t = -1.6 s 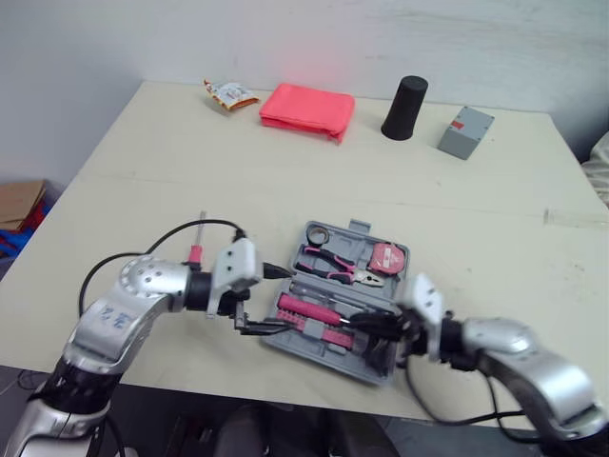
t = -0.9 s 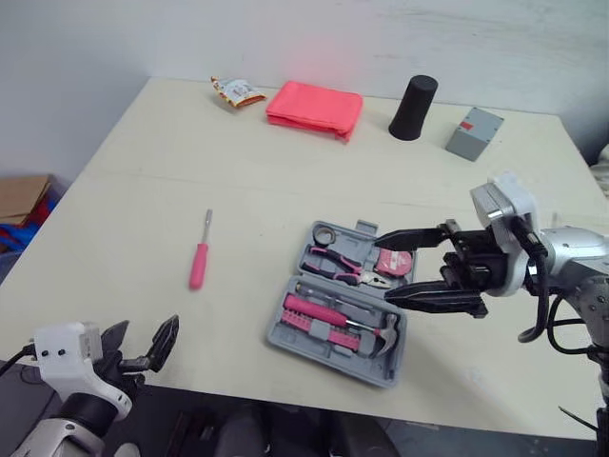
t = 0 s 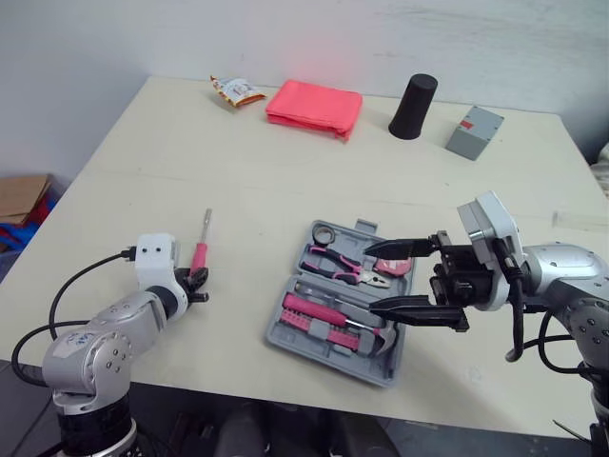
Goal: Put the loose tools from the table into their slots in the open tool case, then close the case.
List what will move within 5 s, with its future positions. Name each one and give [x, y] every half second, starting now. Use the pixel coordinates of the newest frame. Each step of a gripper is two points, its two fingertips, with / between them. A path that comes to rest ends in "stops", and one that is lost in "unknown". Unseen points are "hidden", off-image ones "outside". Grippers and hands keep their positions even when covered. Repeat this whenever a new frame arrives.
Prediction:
pink-handled screwdriver: [201, 254] [246, 286] [290, 317] [327, 343] [329, 343] [330, 343] [330, 344] [329, 344] [329, 344] [328, 343] [341, 351]
left gripper: [207, 271]/[193, 270] [238, 296]/[230, 290] [269, 320]/[266, 309] [297, 339]/[298, 326] [312, 341]/[313, 332] [320, 336]/[321, 331] [300, 306]/[300, 302] [280, 275]/[279, 272] [270, 254]/[269, 251] [300, 267]/[299, 263] [306, 279]/[305, 276]
right gripper: [367, 307]/[363, 251] [382, 333]/[380, 278] [396, 360]/[398, 304] [407, 380]/[412, 324] [404, 379]/[409, 322] [404, 375]/[410, 320] [416, 362]/[425, 318] [428, 350]/[440, 315] [434, 337]/[446, 313] [414, 321]/[416, 312] [409, 304]/[408, 301]

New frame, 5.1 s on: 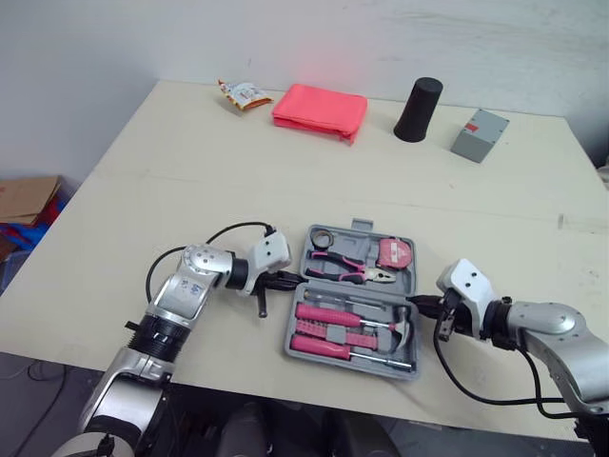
pink-handled screwdriver: [344, 353] [343, 351] [343, 349] [343, 348] [343, 348] [341, 316] [339, 301] hidden hidden hidden hidden
grey plastic tool case: [354, 301] [353, 300] [353, 299] [352, 298] [351, 297] [354, 266] [355, 260] [344, 278] [339, 284] [340, 282] [347, 284]
left gripper: [306, 282]/[305, 279] [290, 255]/[280, 243] [284, 241]/[272, 225] [295, 246]/[288, 237] [305, 251]/[304, 248] [303, 229]/[301, 225] [295, 230]/[293, 226] [248, 293]/[236, 268] [245, 269]/[237, 251] [281, 237]/[280, 233] [297, 255]/[296, 251]
right gripper: [408, 301]/[407, 298] [415, 287]/[425, 276] [417, 277]/[431, 263] [411, 271]/[420, 262] [406, 266]/[408, 262] [410, 243]/[411, 239] [411, 243]/[413, 239] [416, 325]/[427, 293] [394, 358]/[401, 335] [375, 335]/[377, 331] [393, 312]/[394, 308]

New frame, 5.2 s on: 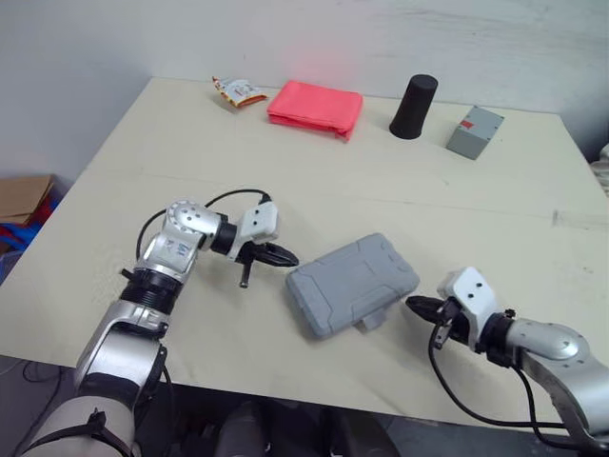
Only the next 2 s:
grey plastic tool case: [352, 286] [352, 285] [350, 284] [345, 283] [340, 281]
left gripper: [299, 264]/[298, 260] [329, 267]/[328, 263] [347, 270]/[346, 264] [318, 271]/[317, 258] [289, 273]/[288, 252]
right gripper: [405, 303]/[406, 299] [384, 313]/[386, 310] [371, 323]/[374, 316] [388, 327]/[396, 307] [405, 331]/[418, 298]

